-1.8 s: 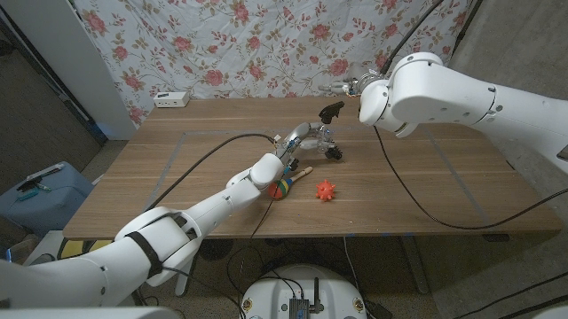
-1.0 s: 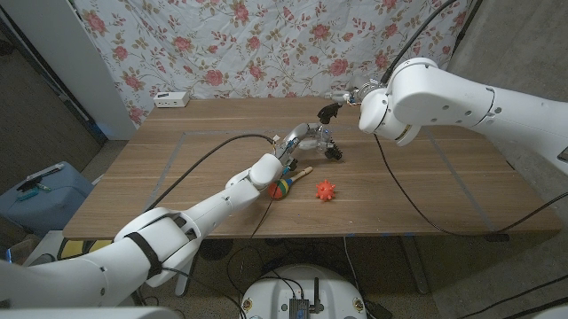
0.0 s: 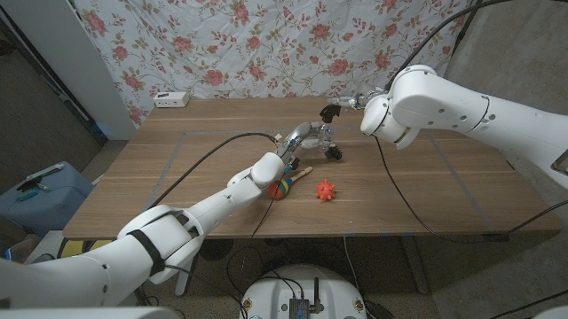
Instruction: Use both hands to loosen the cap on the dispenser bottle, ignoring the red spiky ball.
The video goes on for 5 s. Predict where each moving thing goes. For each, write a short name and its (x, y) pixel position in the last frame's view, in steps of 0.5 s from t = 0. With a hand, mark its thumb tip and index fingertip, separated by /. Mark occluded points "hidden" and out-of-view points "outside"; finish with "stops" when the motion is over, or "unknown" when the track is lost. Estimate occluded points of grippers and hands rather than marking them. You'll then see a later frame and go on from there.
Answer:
right robot hand: (335, 105)/(328, 100) (335, 104)/(326, 99) (333, 104)/(324, 98) (330, 104)/(323, 99) (328, 105)/(329, 103) (328, 109)/(331, 101) (331, 111)/(334, 102) stops

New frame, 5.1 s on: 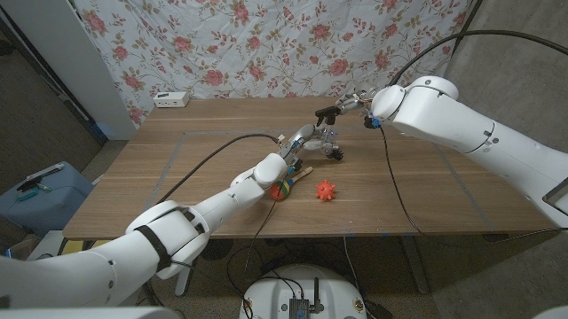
right robot hand: (338, 112)/(336, 104) (339, 110)/(338, 101) (335, 111)/(336, 98) (331, 114)/(333, 96) (328, 116)/(327, 97) (325, 118)/(323, 101) (326, 120)/(323, 103) (327, 121)/(325, 104) stops

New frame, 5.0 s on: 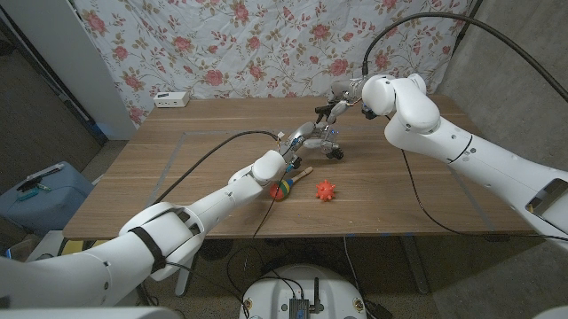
clear plastic bottle: (328, 139) (329, 139) (329, 140) (329, 140) (329, 141) (328, 141) (326, 139) (325, 138) (323, 139) (320, 140) (317, 141)
black spray cap with tube: (327, 113) (328, 112) (329, 111) (329, 110) (329, 108) (329, 105) (329, 102) (330, 98) (331, 95) (332, 93) (332, 90)
left robot hand: (335, 145)/(334, 131) (336, 146)/(334, 132) (336, 146)/(334, 132) (336, 146)/(335, 133) (336, 147)/(334, 134) (335, 147)/(333, 133) (333, 145)/(332, 132) (332, 144)/(330, 131) (329, 144)/(327, 131) (326, 147)/(324, 133) (323, 149)/(321, 135)
right robot hand: (329, 123)/(328, 105) (329, 123)/(328, 104) (329, 123)/(328, 103) (329, 122)/(328, 102) (329, 119)/(328, 100) (329, 116)/(328, 97) (329, 113)/(328, 93) (331, 108)/(328, 89) (332, 105)/(330, 85) (334, 102)/(331, 83) (333, 101)/(331, 81)

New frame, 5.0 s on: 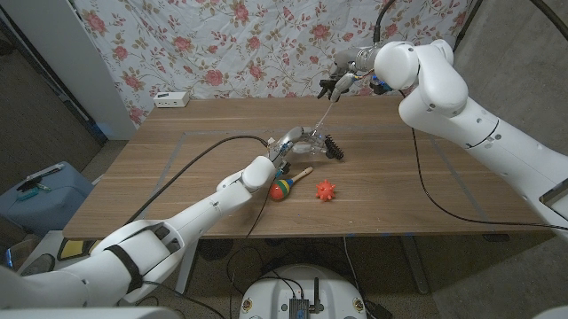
clear plastic bottle: (317, 141) (312, 143) (307, 144) (302, 144) (297, 143) (293, 142) (289, 142) (286, 143) (283, 144) stops
black spray cap with tube: (332, 90) (333, 90) (335, 92) (337, 95) (338, 98) (338, 100) (337, 102) stops
left robot hand: (323, 149)/(321, 135) (319, 151)/(316, 136) (314, 152)/(311, 137) (309, 152)/(306, 137) (304, 152)/(302, 137) (301, 151)/(297, 136) (297, 151)/(294, 135) (294, 151)/(290, 135) (291, 152)/(287, 136) stops
right robot hand: (333, 101)/(331, 81) (334, 101)/(332, 81) (336, 103)/(335, 82) (338, 106)/(336, 86) (338, 109)/(337, 90) (338, 111)/(337, 92) (337, 112)/(337, 94) stops

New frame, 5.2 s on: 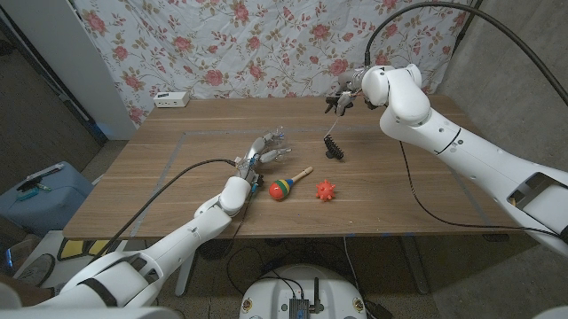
black spray cap with tube: (338, 106) (338, 106) (339, 107) (340, 107) (342, 108) (345, 109) (347, 110) (349, 112) (351, 113) stops
right robot hand: (338, 115)/(336, 97) (338, 115)/(336, 97) (339, 116)/(337, 98) (339, 116)/(339, 99) (341, 117)/(342, 99) (344, 118)/(345, 100) (345, 119)/(347, 101) (347, 121)/(349, 103) (349, 122)/(351, 104) (351, 123)/(353, 106) (353, 124)/(355, 108)

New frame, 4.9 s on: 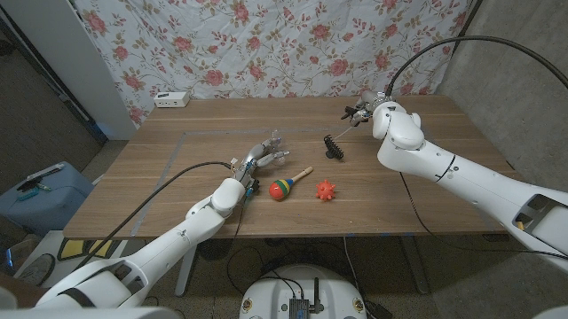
black spray cap with tube: (354, 115) (356, 116) (358, 117) (359, 121) (359, 124) (357, 127) (352, 144) (349, 147) stops
left robot hand: (288, 152)/(280, 139) (288, 152)/(280, 139) (288, 152)/(279, 139) (284, 150)/(276, 136) (280, 145)/(271, 132) (275, 140)/(265, 128) (269, 134)/(259, 125) (268, 132)/(258, 123) (267, 128)/(259, 121) (265, 124)/(258, 117) (259, 119)/(255, 113)
right robot hand: (352, 124)/(355, 107) (355, 125)/(357, 109) (356, 126)/(359, 110) (357, 129)/(360, 114) (356, 133)/(359, 119) (353, 136)/(357, 122) (348, 136)/(353, 127) (347, 136)/(352, 127) (344, 134)/(353, 124) (342, 128)/(352, 119) (338, 121)/(349, 112)

